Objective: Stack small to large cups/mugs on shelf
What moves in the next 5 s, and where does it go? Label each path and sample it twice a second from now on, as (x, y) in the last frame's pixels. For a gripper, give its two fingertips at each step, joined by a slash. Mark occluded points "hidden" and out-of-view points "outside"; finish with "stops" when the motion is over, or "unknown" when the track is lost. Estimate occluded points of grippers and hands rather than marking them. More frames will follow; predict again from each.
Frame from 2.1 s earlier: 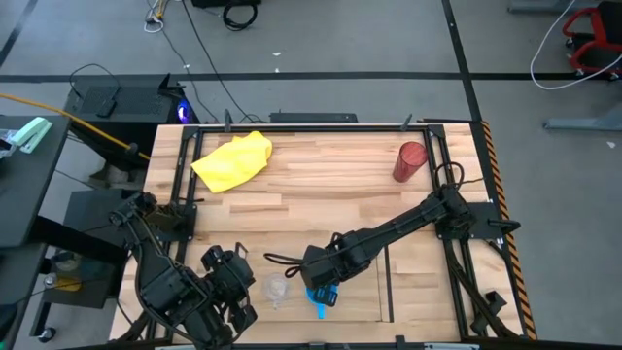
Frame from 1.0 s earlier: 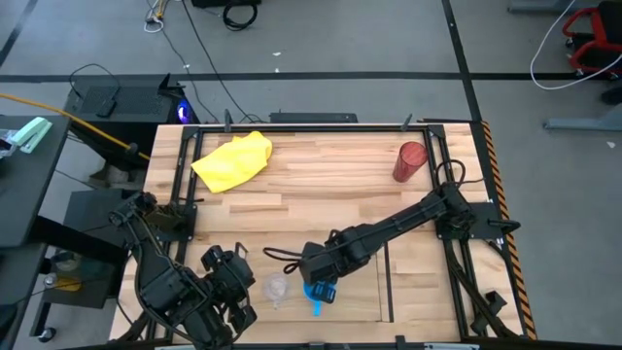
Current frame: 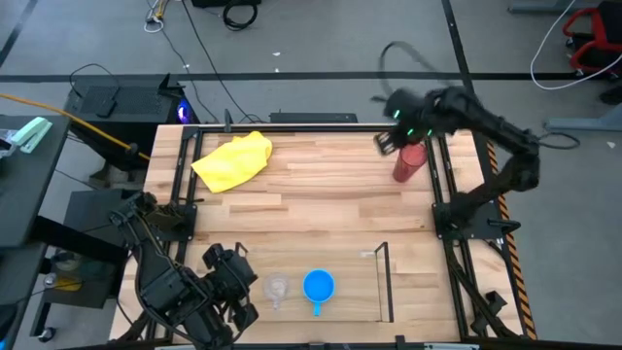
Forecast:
tall red tumbler: (409, 161) (409, 161) (408, 161) (408, 161) (406, 161) (405, 159) (395, 196) (384, 232) (373, 268) (370, 275) (367, 282)
robot's left gripper: (257, 277)/(257, 277) (258, 274)/(259, 275) (262, 268)/(263, 269) (262, 267)/(263, 268) stops
robot's right gripper: (390, 141)/(394, 139) (430, 158)/(434, 157) (423, 157)/(431, 155) (418, 154)/(426, 152) (419, 151)/(423, 150) (418, 150)/(419, 150) (408, 145)/(408, 145) (394, 200)/(394, 200) (385, 250)/(385, 250) (371, 266)/(371, 265) (369, 267)/(369, 267)

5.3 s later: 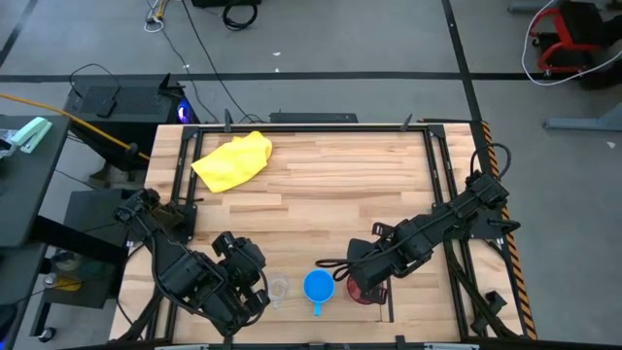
robot's left gripper: (264, 264)/(265, 265) (264, 265)/(264, 265) (264, 264)/(264, 265) (264, 264)/(265, 266) (265, 265)/(265, 266) (272, 272)/(273, 273) (234, 252)/(234, 255) (196, 225)/(196, 227) (198, 221)/(198, 222) (102, 335)/(98, 338) (154, 271)/(152, 273)
robot's right gripper: (367, 268)/(367, 268) (368, 270)/(368, 269) (367, 272)/(368, 268) (367, 272)/(368, 268) (375, 264)/(375, 260) (422, 241)/(421, 237) (467, 261)/(462, 255) (467, 266)/(461, 261) (442, 249)/(437, 246) (450, 249)/(444, 246) (462, 226)/(456, 223)

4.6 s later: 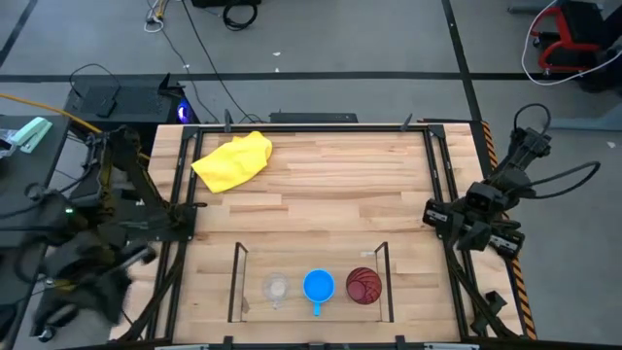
robot's left gripper: (115, 328)/(111, 331) (166, 260)/(164, 262) (155, 218)/(153, 219) (168, 216)/(166, 218) (187, 226)/(186, 227) (213, 228)/(213, 229) (226, 230)/(225, 232) stops
robot's right gripper: (453, 248)/(447, 245) (458, 223)/(451, 220) (481, 191)/(475, 188) (490, 186)/(484, 183) (462, 197)/(457, 194) (430, 211)/(426, 208) (402, 224)/(399, 221) (395, 229)/(393, 226) stops

